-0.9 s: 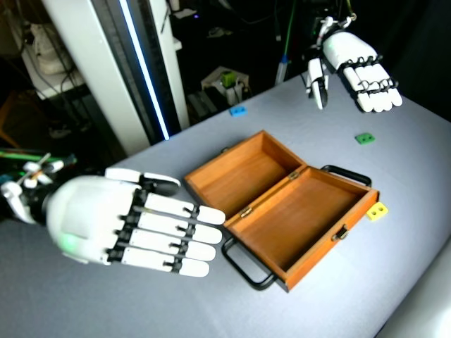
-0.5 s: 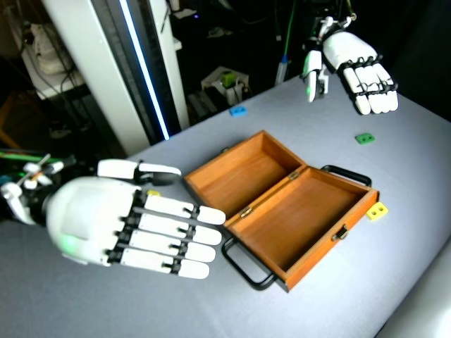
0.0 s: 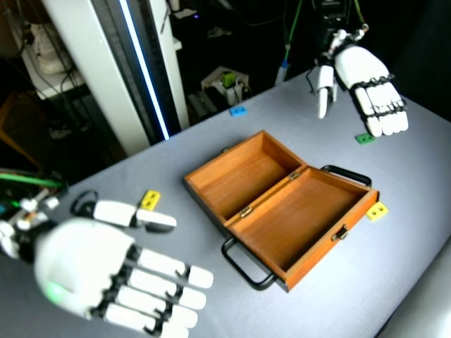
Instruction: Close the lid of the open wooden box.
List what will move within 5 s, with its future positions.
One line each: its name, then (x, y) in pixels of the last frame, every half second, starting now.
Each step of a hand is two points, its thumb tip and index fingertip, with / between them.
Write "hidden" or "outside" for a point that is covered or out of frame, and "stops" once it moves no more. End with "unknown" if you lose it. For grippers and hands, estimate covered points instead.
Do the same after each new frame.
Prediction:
wooden box with hinged lid: (279, 206) (279, 206) (279, 206) (279, 206) (278, 206) (269, 195) (258, 180) (255, 165) (247, 155) (243, 155) (240, 158)
left robot hand: (175, 223)/(212, 280) (189, 253)/(222, 306) (199, 246)/(231, 289) (205, 241)/(239, 285) (211, 233)/(242, 278) (210, 227)/(245, 272) (211, 215)/(250, 260) (205, 187)/(248, 227) (186, 161)/(243, 190) (174, 157)/(231, 178) (165, 160)/(226, 178)
right robot hand: (321, 118)/(377, 135) (318, 148)/(367, 176) (319, 157)/(357, 182) (310, 159)/(350, 182) (305, 160)/(347, 183) (303, 154)/(345, 176) (302, 142)/(348, 173) (300, 121)/(343, 154) (297, 106)/(335, 142) (296, 110)/(332, 141) (294, 114)/(329, 143)

